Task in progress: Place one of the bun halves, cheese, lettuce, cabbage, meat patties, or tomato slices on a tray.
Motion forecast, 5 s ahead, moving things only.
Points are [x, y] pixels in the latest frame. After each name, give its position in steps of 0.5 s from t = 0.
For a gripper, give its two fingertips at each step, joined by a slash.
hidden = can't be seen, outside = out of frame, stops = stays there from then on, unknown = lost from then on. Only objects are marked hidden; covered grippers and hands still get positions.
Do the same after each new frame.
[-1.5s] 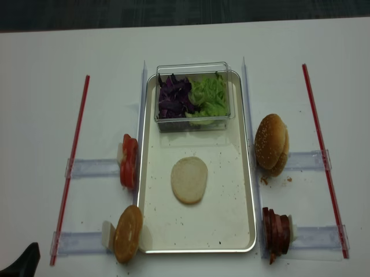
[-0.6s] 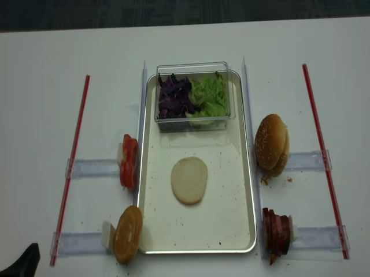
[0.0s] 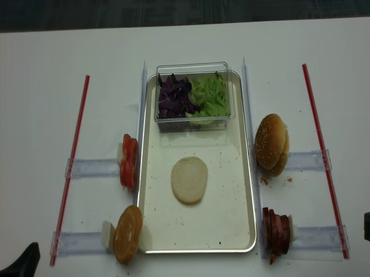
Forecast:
right gripper: outside outside outside [350, 202]/[369, 202] [339, 163]/[366, 163] [327, 122]/[361, 123] [306, 97]/[343, 96] [270, 96]/[305, 90] [234, 95]/[267, 84] [215, 98]/[245, 86] [206, 104]/[232, 94]

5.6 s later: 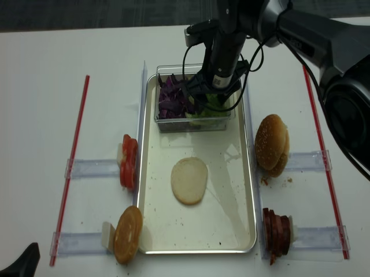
green lettuce leaf: [208, 96] [209, 99] [209, 98] [208, 93] [207, 83] [206, 71] [208, 84] [231, 111] [239, 133] [215, 154] [198, 174]
right gripper: [200, 112]/[222, 104] [207, 109]/[217, 107] [210, 105]/[214, 104] [209, 97]/[213, 97] [207, 84]/[210, 84] [203, 69]/[207, 68] [209, 80]/[213, 80] [233, 109]/[236, 109] [240, 132]/[243, 130] [216, 153]/[219, 151] [197, 172]/[200, 170]

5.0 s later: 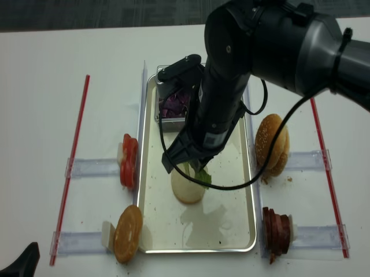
green lettuce leaf: [198, 174] [195, 178] [192, 180] [191, 180] [190, 180] [191, 183] [192, 185] stops
right gripper: [197, 172]/[200, 170] [193, 176]/[196, 174] [190, 179]/[194, 177] [189, 177]/[192, 176] [188, 175]/[191, 173] [187, 174]/[191, 172] [184, 175]/[197, 165] [177, 180]/[205, 158] [175, 178]/[207, 153] [175, 159]/[210, 131] [175, 133]/[216, 98]

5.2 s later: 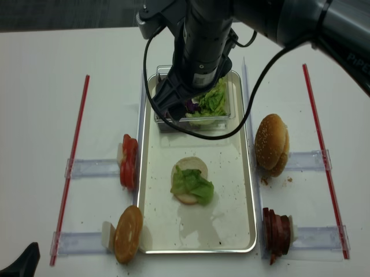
right gripper: [175, 122]/[219, 85] [234, 70]/[273, 52] [292, 39]/[332, 35] [314, 32]/[354, 32] [326, 51]/[366, 52] [345, 109]/[369, 109] outside outside outside outside outside

